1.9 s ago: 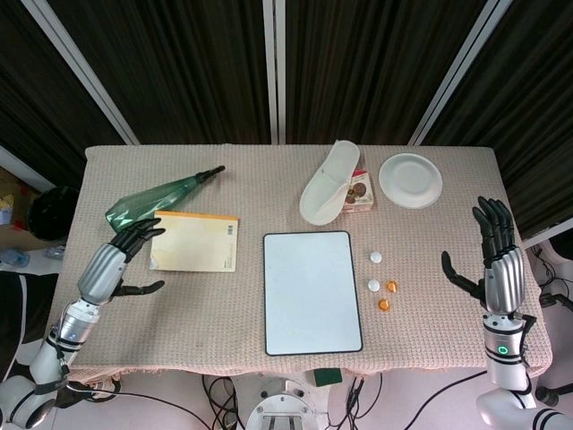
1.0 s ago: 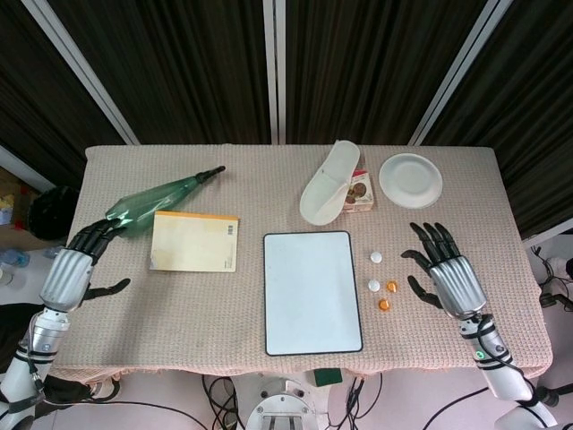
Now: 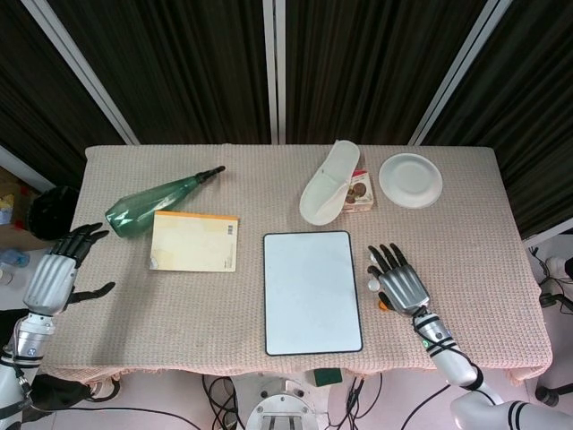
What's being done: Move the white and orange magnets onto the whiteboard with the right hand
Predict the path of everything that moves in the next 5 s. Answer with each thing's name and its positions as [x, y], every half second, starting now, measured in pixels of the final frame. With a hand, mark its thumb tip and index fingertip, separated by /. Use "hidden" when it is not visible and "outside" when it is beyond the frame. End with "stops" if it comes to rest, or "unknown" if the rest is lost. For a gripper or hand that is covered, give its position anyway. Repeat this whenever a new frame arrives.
white round magnet: [374, 286] [372, 285] [355, 279] [320, 274] [306, 272] stops
white round magnet: [376, 257] [376, 257] hidden [376, 257] hidden [376, 257] [376, 257] [376, 257] [368, 256] [336, 268] [324, 271]
left robot hand: [115, 284]/[109, 232] [114, 284]/[109, 233] [112, 284]/[107, 232] [108, 283]/[102, 231] [107, 283]/[100, 232] [109, 284]/[103, 232] [110, 284]/[104, 232] [109, 284]/[104, 233] [109, 285]/[103, 234] [105, 285]/[99, 234] [103, 284]/[96, 232]
right robot hand: [380, 293]/[368, 271] [374, 292]/[367, 277] [358, 286]/[349, 269] [325, 281]/[310, 259] [343, 269]/[327, 241] [379, 264]/[368, 237] [383, 265]/[377, 244] [377, 264]/[374, 249] [369, 263]/[365, 248] [337, 275]/[331, 261] [325, 278]/[316, 262]

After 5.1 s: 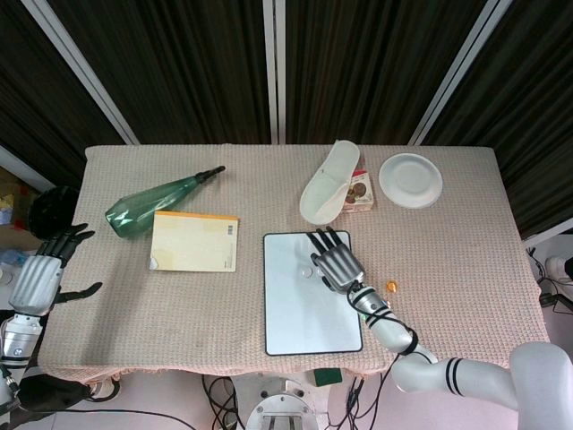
orange round magnet: [391, 287] [391, 287] [391, 287] [391, 287] [391, 287] [391, 287] [391, 287] [391, 287] [391, 287] [390, 286] [347, 287]
right robot hand: [323, 278]/[314, 262] [321, 278]/[311, 263] [319, 278]/[310, 263] [318, 278]/[310, 263] [320, 278]/[309, 260] [344, 282]/[331, 258] [398, 288]/[388, 261] [397, 296]/[389, 271] [394, 293]/[389, 277] [393, 292]/[389, 277] [351, 294]/[342, 278]

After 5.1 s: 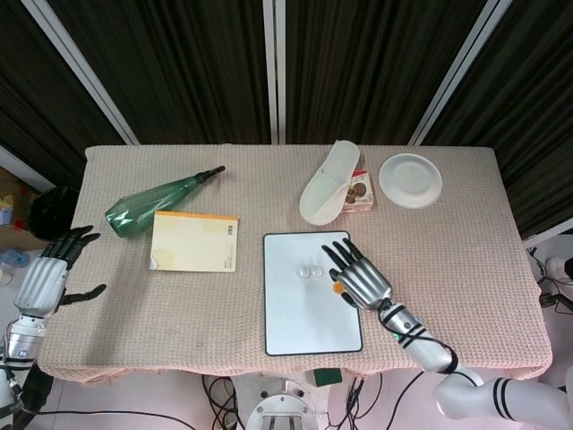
orange round magnet: [338, 288] [307, 297] stops
orange round magnet: hidden [384, 305] [384, 305] [384, 305] [384, 305] [384, 305] [384, 305] [368, 302] [342, 297] [321, 298] [320, 299]
right robot hand: [343, 294]/[333, 279] [312, 304]/[300, 288] [313, 305]/[293, 283] [349, 306]/[333, 283] [392, 311]/[382, 289] [387, 315]/[378, 297] [387, 313]/[380, 297] [371, 309]/[363, 294] [346, 305]/[337, 289] [324, 305]/[315, 290] [322, 305]/[312, 290]

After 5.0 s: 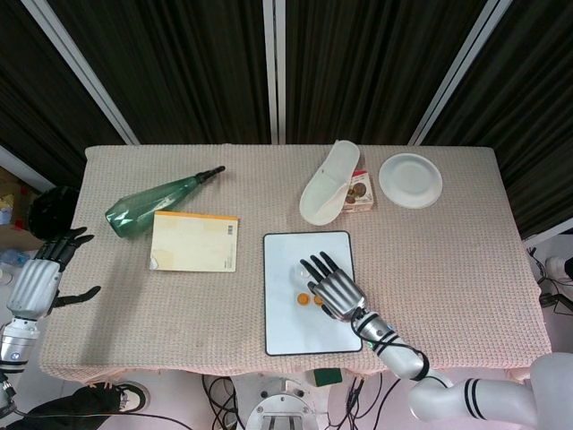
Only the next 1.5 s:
right robot hand: [322, 305]/[312, 290] [319, 305]/[309, 290] [317, 305]/[305, 289] [318, 305]/[302, 286]

